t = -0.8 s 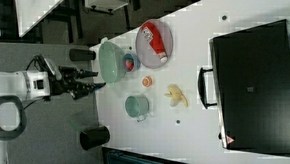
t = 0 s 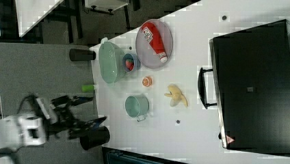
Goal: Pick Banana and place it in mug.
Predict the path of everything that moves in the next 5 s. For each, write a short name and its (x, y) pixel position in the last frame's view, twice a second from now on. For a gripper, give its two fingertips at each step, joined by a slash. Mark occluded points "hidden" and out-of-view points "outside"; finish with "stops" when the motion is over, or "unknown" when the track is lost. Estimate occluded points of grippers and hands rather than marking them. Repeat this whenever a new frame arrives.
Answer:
yellow peeled toy banana: (176, 96) (176, 96) (176, 96) (176, 96) (174, 96) (171, 97) (167, 98) (142, 102) (116, 107) stops
black robot gripper: (106, 118)/(93, 98) (153, 113)/(140, 101) (174, 106)/(164, 100) (186, 98)/(178, 97) (182, 98)/(176, 97) (178, 98)/(174, 97) (172, 99)/(169, 98) (146, 104)/(143, 104) (121, 110)/(117, 109) stops

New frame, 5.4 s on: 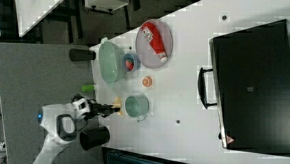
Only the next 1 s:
yellow peeled toy banana: (117, 106) (126, 107) (135, 108)
black robot gripper: (120, 110)/(116, 107) (124, 111)/(117, 106) (128, 113)/(118, 105)

